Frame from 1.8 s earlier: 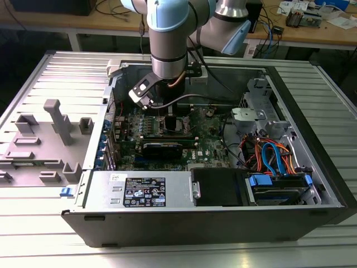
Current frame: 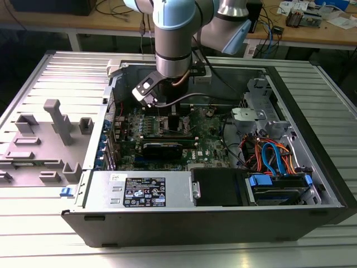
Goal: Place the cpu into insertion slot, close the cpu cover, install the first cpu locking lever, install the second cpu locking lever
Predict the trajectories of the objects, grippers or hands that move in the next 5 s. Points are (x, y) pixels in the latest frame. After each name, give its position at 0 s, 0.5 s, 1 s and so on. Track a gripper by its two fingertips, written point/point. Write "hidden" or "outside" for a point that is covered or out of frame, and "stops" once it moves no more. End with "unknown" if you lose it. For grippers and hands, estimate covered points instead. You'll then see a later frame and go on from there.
gripper: (173, 131)/(173, 118) (174, 121)/(173, 121) (174, 121)/(174, 121) (174, 121)/(173, 121) (174, 121)/(173, 121) (174, 120)/(174, 120) (174, 116)/(174, 116) (174, 112)/(174, 112) (174, 110)/(174, 109) (175, 107)/(175, 107) (175, 106)/(175, 106)

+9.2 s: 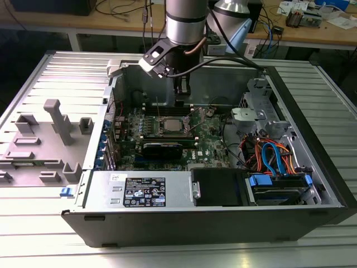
gripper: (179, 106)/(179, 106) (179, 106)/(179, 106) (180, 106)/(180, 106) (180, 106)/(180, 106) (181, 106)/(181, 106) (182, 106)/(182, 106) (183, 106)/(183, 106) (185, 106)/(185, 106) (187, 106)/(187, 106) stops

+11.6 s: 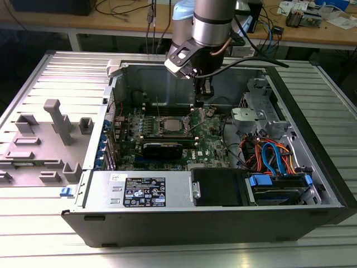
gripper: (198, 106)/(198, 106) (199, 106)/(199, 106) (199, 107)/(199, 106) (200, 107)/(200, 106) (200, 107)/(200, 106) (204, 107)/(204, 107) (207, 108)/(207, 107) (207, 108)/(207, 107) (208, 108)/(208, 108) (209, 117)/(209, 117) (209, 117)/(209, 117)

